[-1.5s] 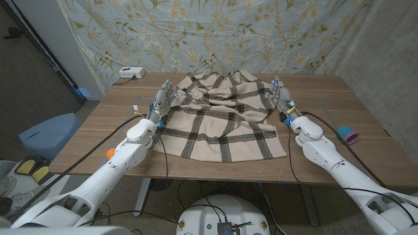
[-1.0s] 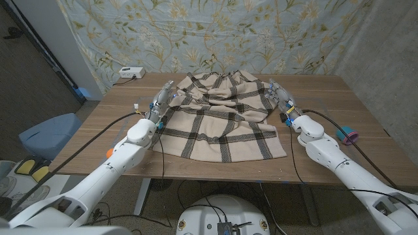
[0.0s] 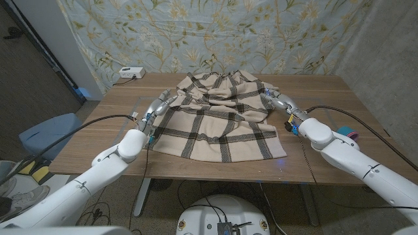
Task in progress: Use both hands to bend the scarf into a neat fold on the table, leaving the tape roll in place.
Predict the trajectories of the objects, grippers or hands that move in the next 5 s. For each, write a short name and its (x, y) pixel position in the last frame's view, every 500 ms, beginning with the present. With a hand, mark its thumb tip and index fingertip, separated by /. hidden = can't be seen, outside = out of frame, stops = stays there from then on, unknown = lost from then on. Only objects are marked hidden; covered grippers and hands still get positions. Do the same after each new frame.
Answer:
left robot hand: (176, 97)/(169, 90) (177, 106)/(169, 98) (177, 115)/(168, 105) (175, 121)/(167, 108) (172, 127)/(163, 114) (168, 134)/(162, 117) (163, 141)/(161, 121) (158, 144)/(158, 124) (156, 140)/(157, 131) (155, 143)/(156, 135) (158, 141)/(157, 133)
right robot hand: (262, 95)/(265, 89) (261, 106)/(264, 99) (259, 117)/(263, 108) (257, 125)/(263, 115) (259, 134)/(262, 121) (263, 143)/(263, 128) (266, 152)/(263, 135) (269, 156)/(264, 137) (269, 151)/(264, 141) stops

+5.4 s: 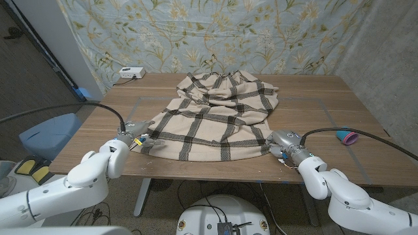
beige plaid scarf: (219, 117) (219, 114) (219, 110) (219, 111) (221, 112) (224, 106) (224, 103) (227, 99) (229, 98) (229, 100) (227, 101)
left robot hand: (161, 143)/(154, 122) (158, 140)/(153, 125) (156, 136)/(152, 129) (161, 138)/(159, 131) (167, 133)/(166, 127) (167, 101)/(166, 93) (163, 87)/(163, 78) (162, 74)/(162, 65) (162, 66)/(165, 53) (156, 57)/(161, 43) (160, 56)/(163, 44)
right robot hand: (270, 149)/(267, 142) (269, 142)/(266, 134) (267, 134)/(265, 126) (270, 129)/(266, 123) (274, 124)/(268, 120) (280, 118)/(274, 114) (293, 107)/(287, 102) (310, 95)/(304, 88) (323, 85)/(318, 77) (326, 77)/(322, 68) (311, 69)/(307, 61)

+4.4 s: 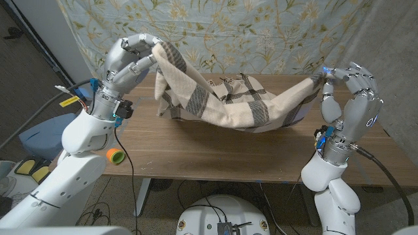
beige plaid scarf: (230, 99) (228, 101) (225, 102) (223, 103) (223, 99) (222, 93) (219, 91) (217, 89) (216, 89) (217, 97) (219, 105)
left robot hand: (155, 57)/(161, 43) (159, 57)/(163, 44) (163, 56)/(165, 45) (166, 55)/(166, 47) (161, 58)/(161, 51) (155, 60)/(156, 53) (154, 60)/(155, 53) (155, 61)/(157, 53) (157, 63)/(159, 54) (159, 69)/(159, 54) (164, 76)/(160, 57)
right robot hand: (329, 79)/(325, 70) (314, 71)/(310, 63) (299, 63)/(296, 55) (286, 55)/(283, 48) (285, 49)/(282, 43) (289, 46)/(286, 39) (288, 45)/(285, 39) (283, 45)/(280, 39) (279, 45)/(275, 40) (276, 45)/(279, 31) (273, 50)/(275, 36)

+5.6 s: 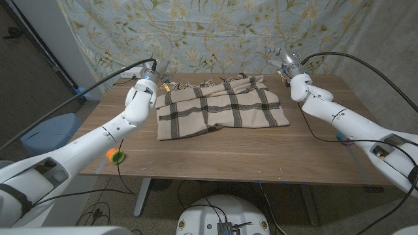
left robot hand: (170, 78)/(167, 62) (178, 85)/(172, 67) (185, 95)/(175, 80) (187, 106)/(177, 91) (187, 116)/(177, 98) (185, 128)/(178, 105) (180, 136)/(179, 112) (177, 135)/(179, 115) (177, 130)/(179, 115) (176, 125)/(179, 115) (177, 114)/(182, 106)
right robot hand: (268, 61)/(267, 50) (260, 70)/(261, 61) (252, 77)/(254, 71) (248, 86)/(251, 79) (248, 91)/(248, 86) (248, 95)/(248, 89) (247, 95)/(248, 89) (246, 97)/(247, 91) (246, 99)/(247, 94) (245, 101)/(247, 97) (244, 102)/(248, 97)

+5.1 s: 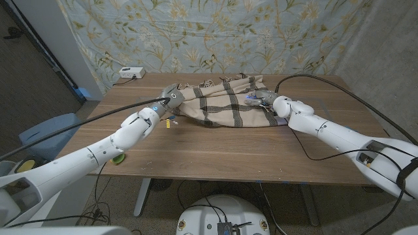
beige plaid scarf: (223, 102) (225, 101) (227, 101) (229, 100) (229, 100) (228, 100) (230, 100) (234, 101) (238, 101) (242, 103) (247, 108)
left robot hand: (178, 111)/(182, 104) (180, 100)/(185, 93) (183, 89)/(189, 82) (191, 78)/(198, 72) (200, 74)/(207, 67) (209, 69)/(217, 62) (220, 65)/(228, 58) (232, 64)/(241, 57) (244, 65)/(253, 59) (253, 69)/(263, 63) (258, 74)/(275, 67)
right robot hand: (244, 102)/(248, 97) (244, 102)/(247, 97) (244, 104)/(247, 97) (242, 106)/(245, 99) (240, 110)/(242, 101) (238, 113)/(239, 104) (235, 116)/(236, 106) (234, 116)/(235, 106) (237, 117)/(237, 107) (240, 116)/(239, 107) (244, 116)/(241, 107)

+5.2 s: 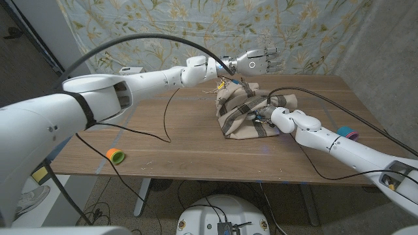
left robot hand: (260, 76)/(281, 69) (254, 78)/(280, 65) (246, 80)/(273, 63) (237, 80)/(261, 63) (231, 80)/(247, 65) (224, 85)/(235, 72) (216, 94)/(231, 81) (219, 103)/(235, 92) (224, 111)/(235, 101) (225, 114)/(235, 104) (225, 114)/(238, 104)
right robot hand: (246, 116)/(242, 108) (250, 110)/(249, 101) (257, 106)/(258, 97) (273, 104)/(277, 96) (286, 103)/(292, 94) stops

